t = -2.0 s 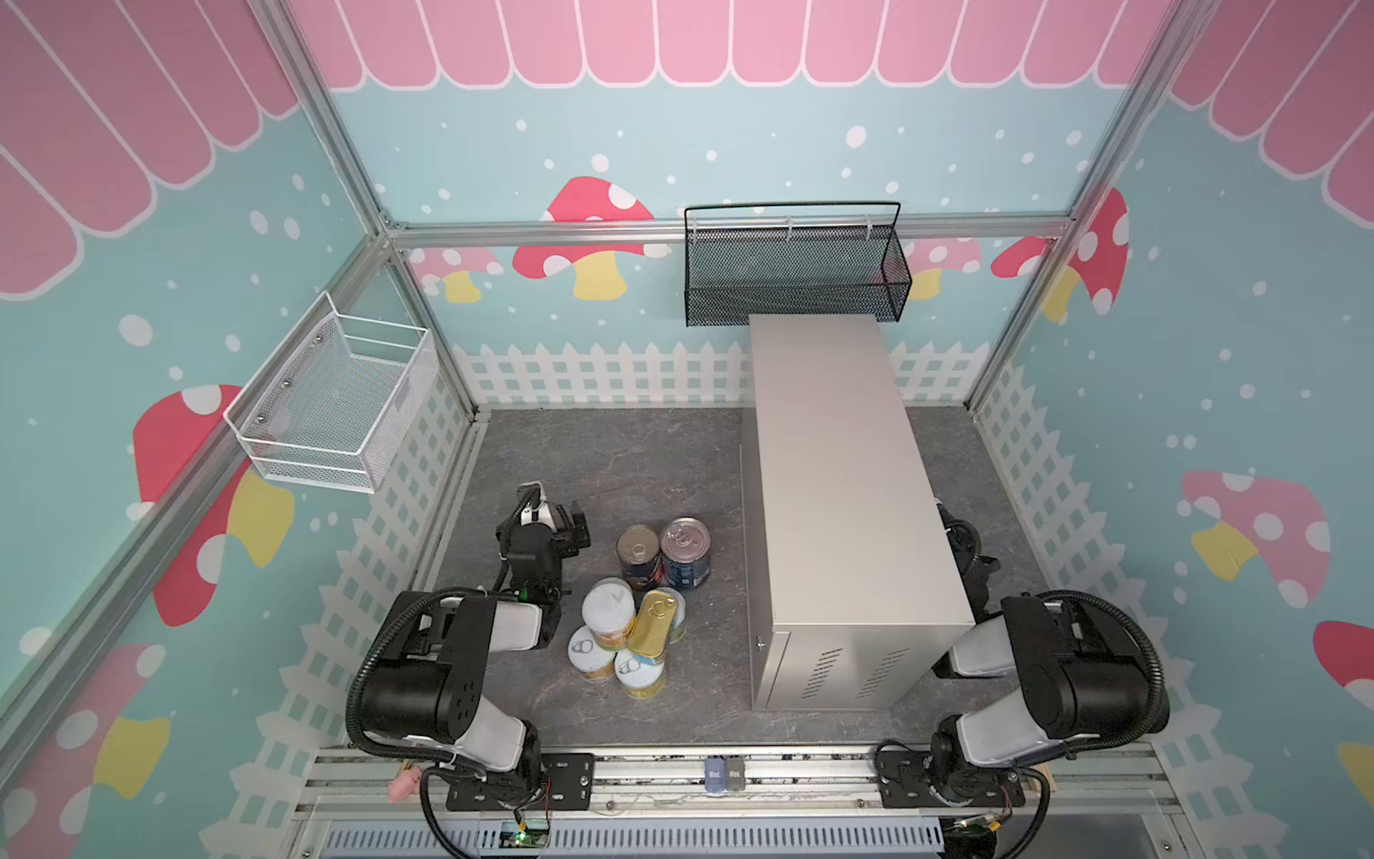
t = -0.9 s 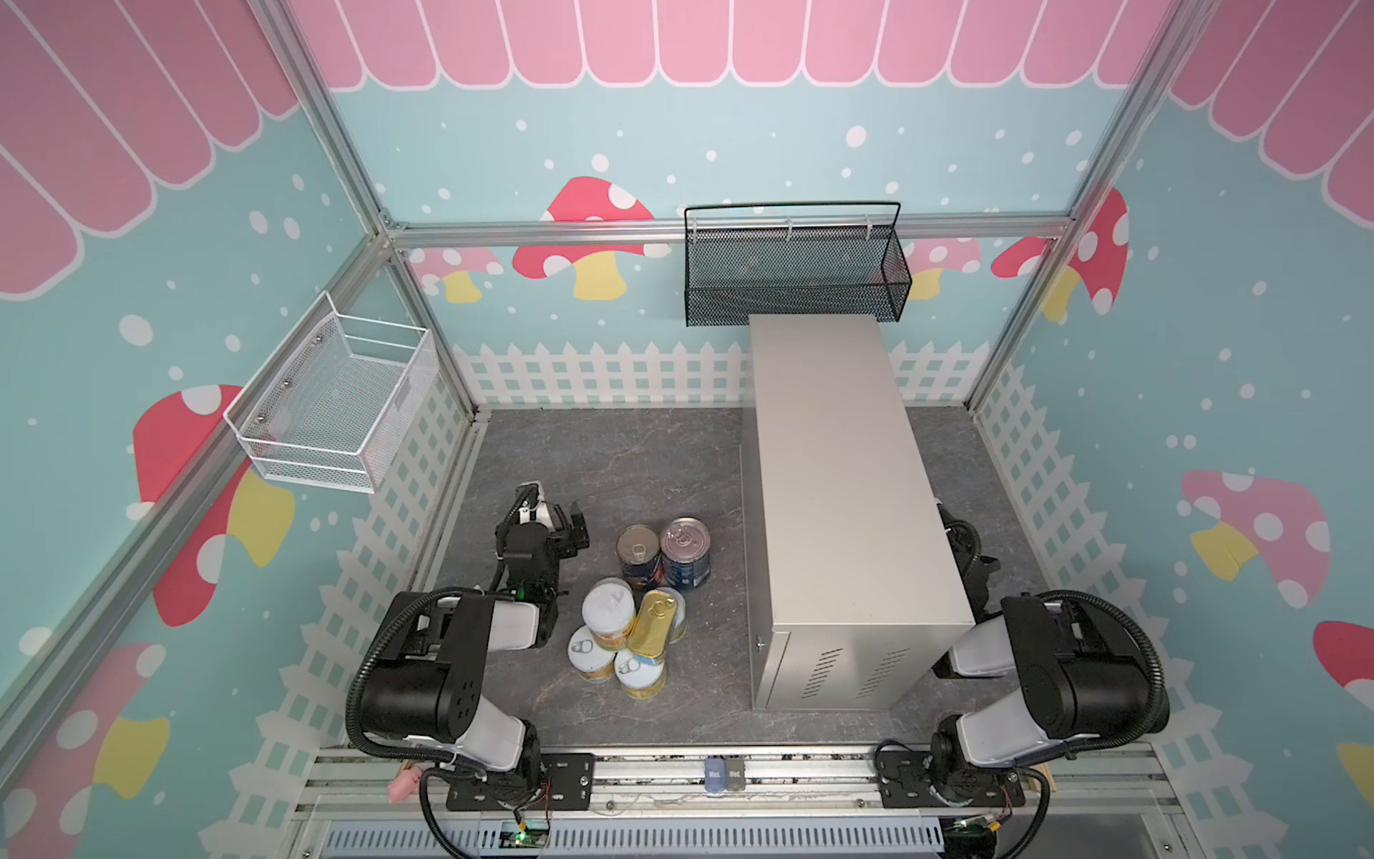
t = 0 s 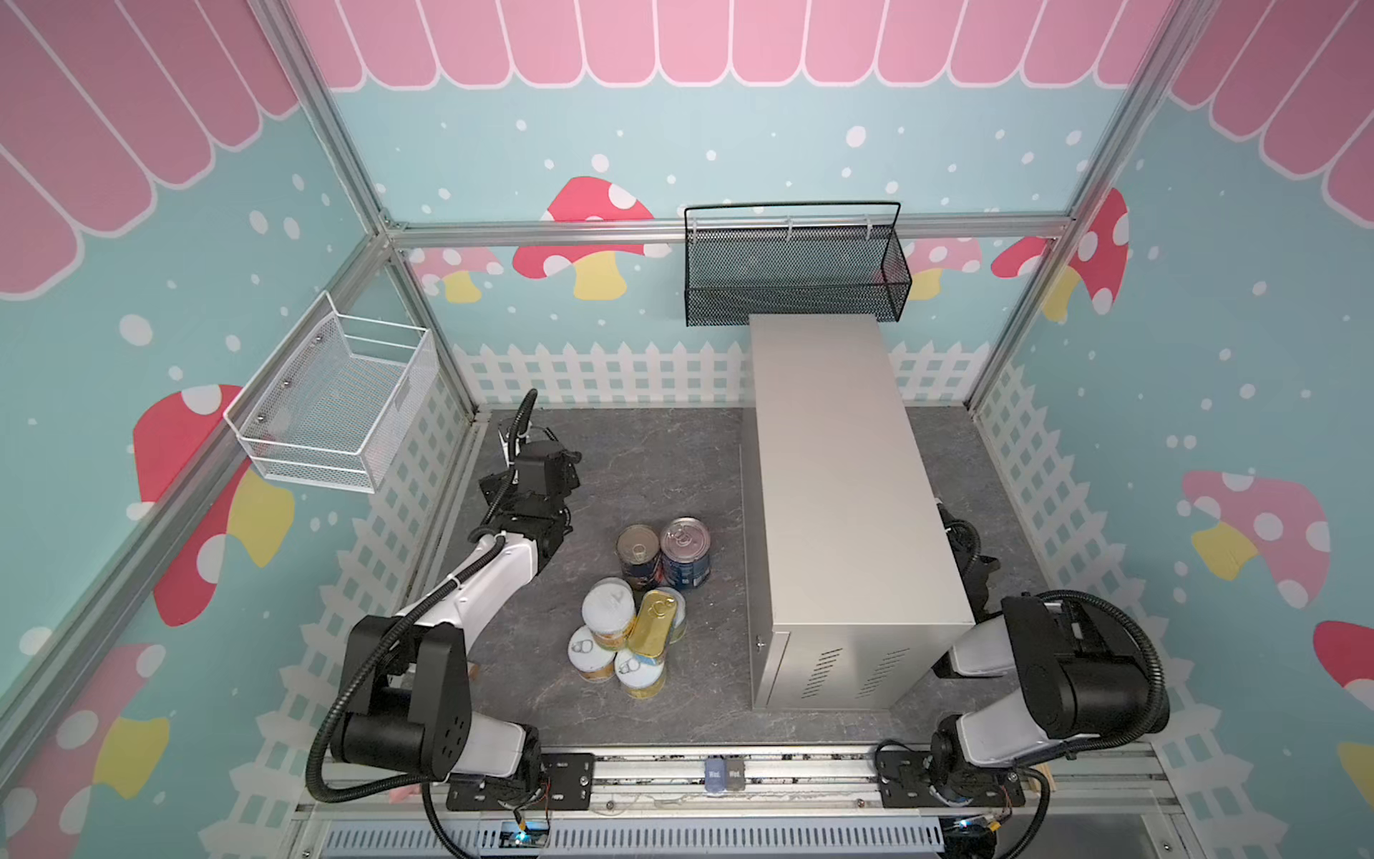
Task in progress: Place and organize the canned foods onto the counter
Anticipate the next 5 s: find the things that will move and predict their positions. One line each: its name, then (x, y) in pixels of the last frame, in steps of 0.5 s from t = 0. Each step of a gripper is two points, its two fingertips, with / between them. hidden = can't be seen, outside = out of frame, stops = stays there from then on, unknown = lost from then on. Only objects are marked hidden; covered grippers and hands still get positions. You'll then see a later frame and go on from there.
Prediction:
orange-yellow can with white lid: (610, 614) (610, 614) (610, 614) (610, 614) (610, 614) (610, 614) (610, 614) (610, 614) (608, 613) (605, 604) (603, 574)
robot's left gripper: (496, 475)/(551, 455) (485, 499)/(546, 472) (565, 556)/(626, 553) (566, 605)/(629, 607) (569, 606)/(633, 609) (576, 612)/(637, 614) (583, 610)/(635, 612) (586, 609)/(633, 611) (585, 611)/(632, 614) (581, 602)/(628, 606) (577, 565)/(627, 572)
robot's right gripper: (885, 518)/(942, 513) (936, 439)/(998, 450) (978, 358)/(1059, 359) (869, 392)/(925, 347) (818, 472)/(854, 416) (722, 539)/(746, 466) (689, 568)/(716, 491) (701, 569)/(730, 493) (699, 570)/(727, 493) (699, 580)/(723, 500) (679, 603)/(695, 519)

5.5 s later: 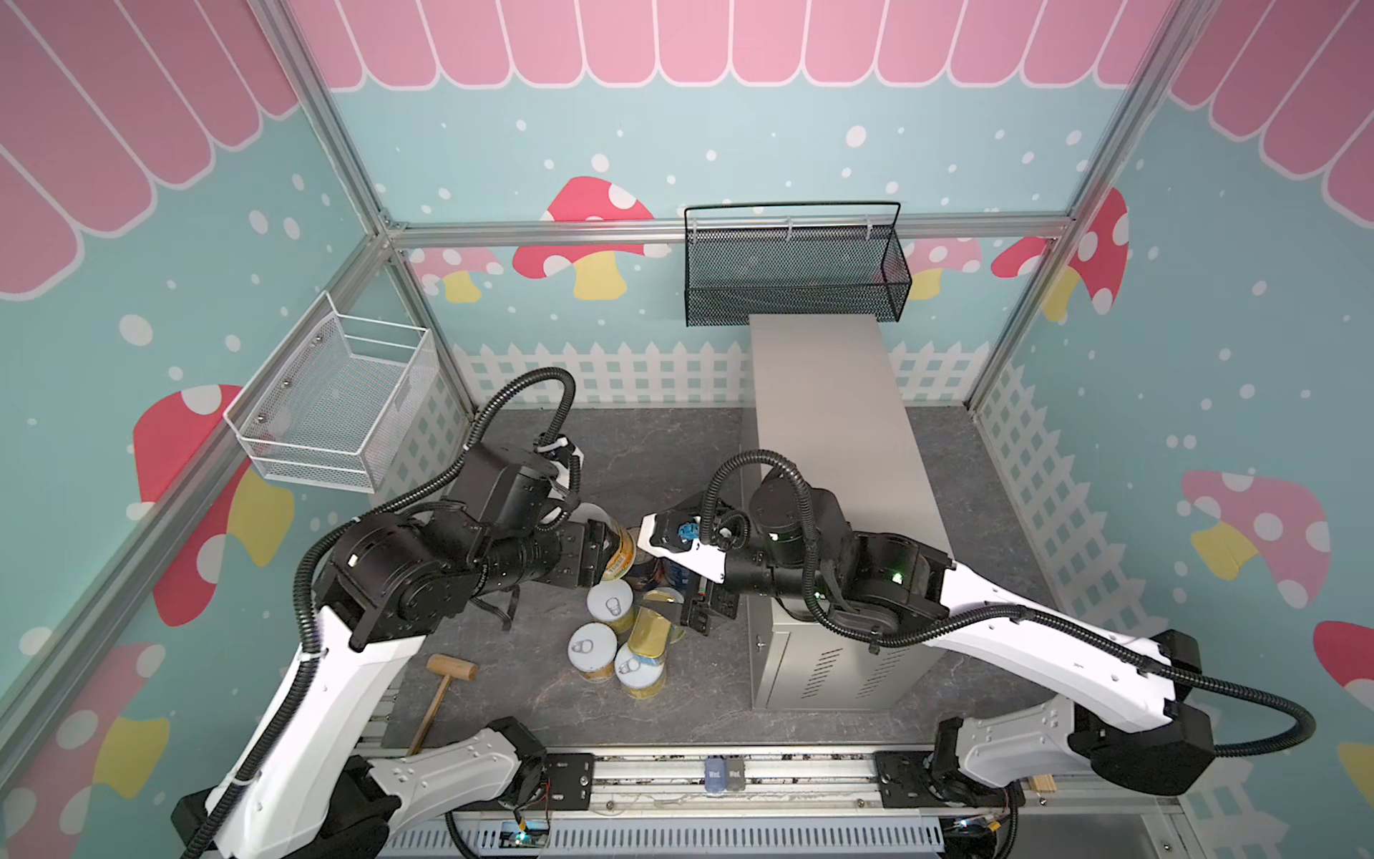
orange-yellow can with white lid: (601, 543) (595, 550) (593, 550) (601, 545) (607, 540) (611, 534) (626, 518) (688, 470) (791, 401) (847, 370) (844, 365)
robot's left gripper: (561, 532)/(614, 542) (558, 538)/(608, 552) (558, 537)/(608, 553) (566, 535)/(615, 552) (572, 529)/(619, 546) (573, 515)/(635, 537) (530, 493)/(600, 510) (527, 490)/(598, 508) (566, 501)/(630, 526) (608, 506)/(663, 542) (639, 513)/(685, 559)
robot's right gripper: (641, 602)/(659, 519) (601, 593)/(625, 517) (586, 587)/(612, 512) (593, 586)/(610, 525) (598, 581)/(616, 521) (601, 574)/(622, 515) (609, 570)/(633, 515) (668, 497)/(708, 453) (774, 422)/(820, 395) (829, 396)/(873, 375) (823, 385)/(863, 365)

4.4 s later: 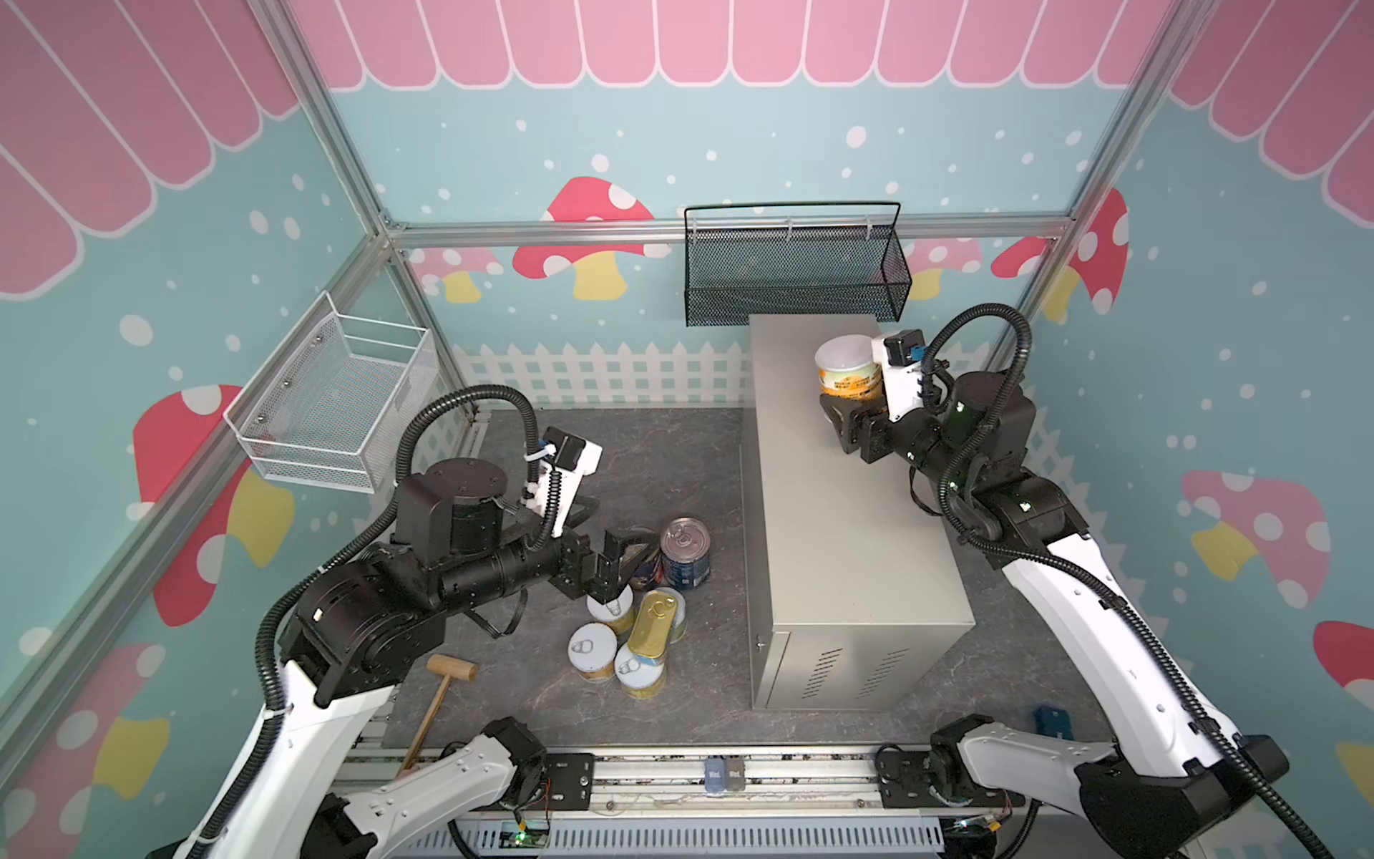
orange-yellow can with white lid: (848, 372) (844, 366) (849, 355) (850, 354) (852, 350) (852, 336) (852, 324) stops
robot's left gripper: (601, 506)/(658, 540) (634, 511)/(682, 556) (654, 513)/(698, 558) (653, 507)/(698, 551) (645, 510)/(691, 556) (666, 507)/(714, 544) (652, 496)/(700, 526) (650, 497)/(698, 526) (634, 497)/(686, 520) (607, 519)/(663, 527) (600, 549)/(655, 558)
robot's right gripper: (824, 396)/(869, 375) (828, 390)/(868, 370) (823, 368)/(866, 348) (822, 357)/(872, 333) (836, 339)/(881, 320) (841, 324)/(882, 306) (836, 311)/(875, 292) (829, 318)/(879, 294) (870, 338)/(931, 313) (870, 415)/(919, 373) (851, 442)/(893, 398)

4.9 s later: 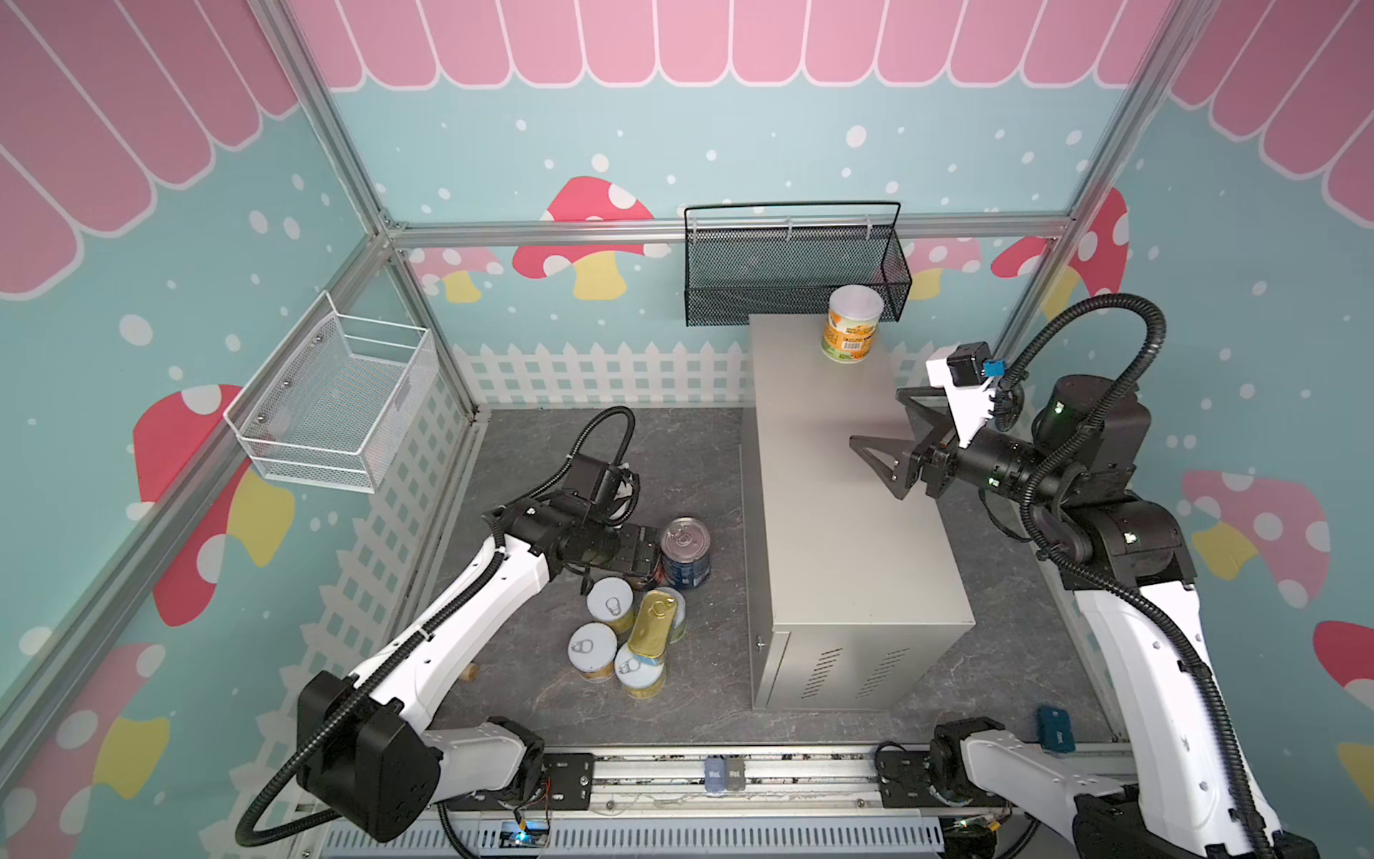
dark blue and red tomato can: (640, 556) (640, 556) (639, 555) (636, 553) (637, 553) (638, 554) (638, 553) (630, 540) (618, 523) (615, 510) (636, 526)
robot's left gripper: (600, 546)/(656, 553) (606, 550)/(657, 561) (602, 542)/(651, 550) (607, 531)/(655, 539) (609, 533)/(656, 541) (609, 538)/(655, 545) (611, 541)/(655, 548) (608, 540)/(645, 547) (589, 524)/(630, 530) (580, 494)/(625, 500) (599, 508)/(640, 515)
robot's right gripper: (853, 440)/(896, 396) (783, 457)/(816, 403) (728, 484)/(758, 425) (716, 496)/(745, 435) (710, 503)/(737, 440) (705, 511)/(731, 445) (694, 530)/(717, 463) (690, 538)/(712, 469) (681, 534)/(703, 463) (666, 562)/(682, 490) (651, 559)/(666, 485)

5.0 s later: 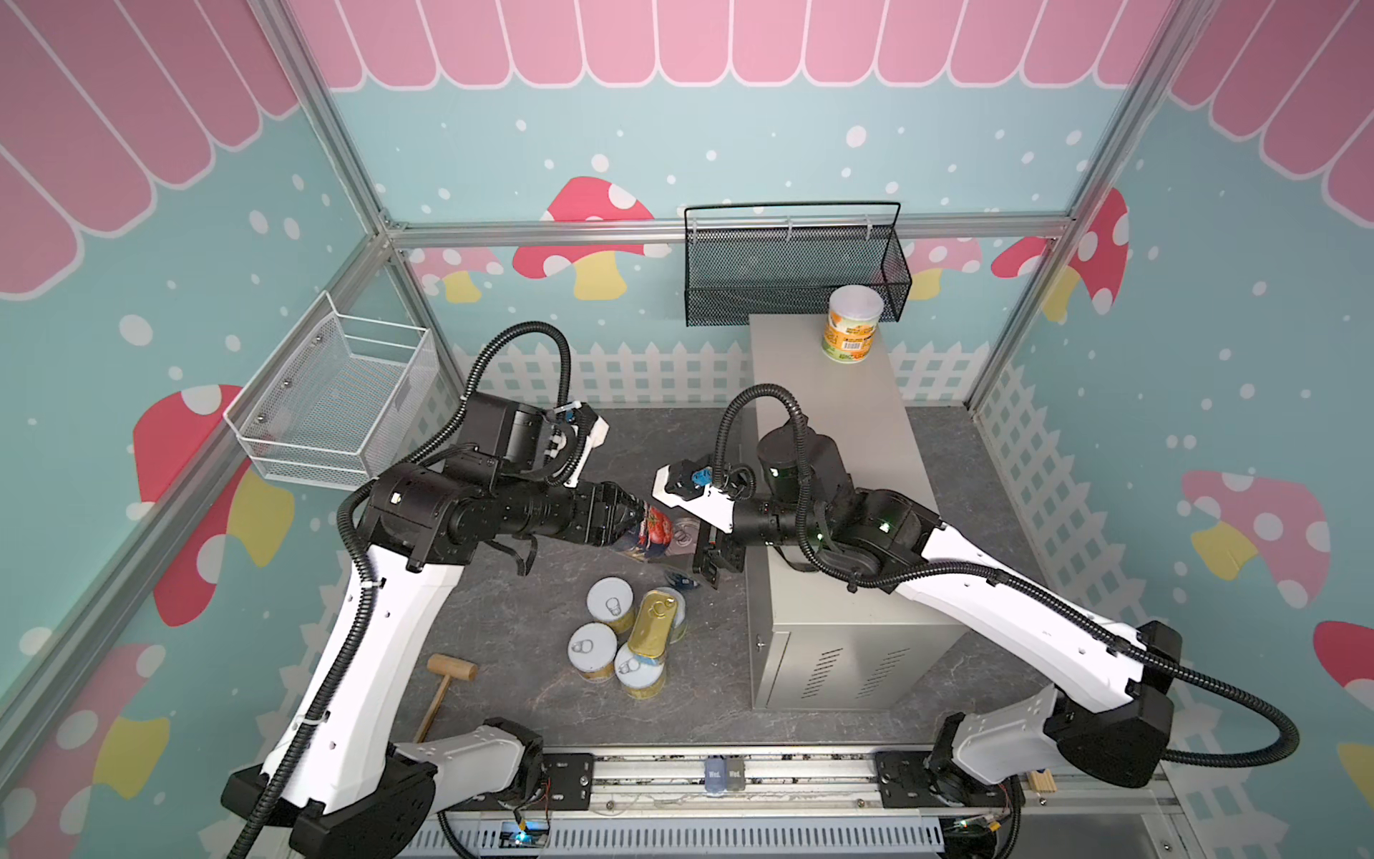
dark blue and red tomato can: (635, 526) (638, 528) (633, 528) (631, 528) (633, 530) (635, 530) (665, 491) (734, 421) (805, 365) (803, 374) (803, 378)
robot's left gripper: (598, 507)/(639, 514) (606, 512)/(645, 521) (605, 513)/(643, 523) (602, 511)/(640, 521) (595, 500)/(647, 516) (580, 496)/(634, 506) (554, 468)/(612, 472) (560, 471)/(617, 477) (580, 468)/(633, 476) (640, 464)/(692, 483) (682, 441)/(735, 466)
robot's right gripper: (652, 561)/(667, 486) (623, 565)/(638, 491) (613, 556)/(627, 494) (610, 552)/(622, 497) (611, 553)/(623, 502) (616, 551)/(630, 502) (628, 534)/(648, 486) (708, 422)/(751, 385) (793, 355)/(841, 338) (785, 368)/(829, 353) (779, 373)/(827, 354)

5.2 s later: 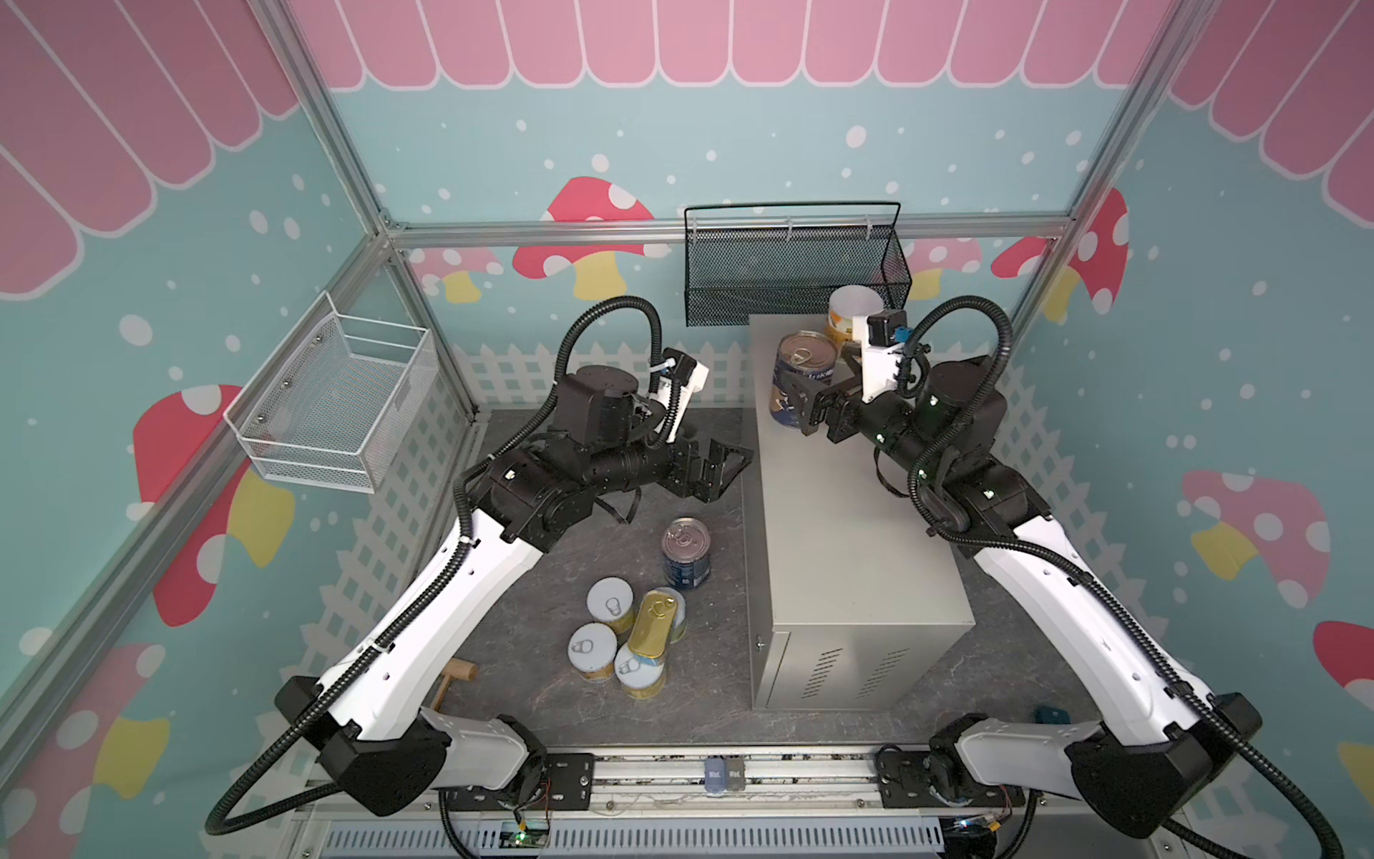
dark blue and red tomato can: (803, 378) (803, 378) (803, 378) (808, 373) (807, 363) (804, 349) (800, 334) (794, 320) stops
robot's left gripper: (698, 430)/(750, 457) (746, 404)/(794, 432) (774, 375)/(820, 405) (787, 360)/(822, 383) (787, 340)/(820, 360) (779, 326)/(812, 344) (776, 317)/(807, 334) (773, 308)/(804, 324) (774, 306)/(804, 323) (763, 304)/(812, 333) (731, 309)/(786, 341)
robot's right gripper: (785, 375)/(841, 350) (852, 433)/(915, 400) (852, 518)/(906, 482) (851, 534)/(902, 495) (852, 537)/(904, 495) (852, 538)/(903, 496) (852, 537)/(904, 496) (853, 539)/(905, 497) (853, 539)/(905, 497) (853, 538)/(905, 496) (879, 508)/(941, 477)

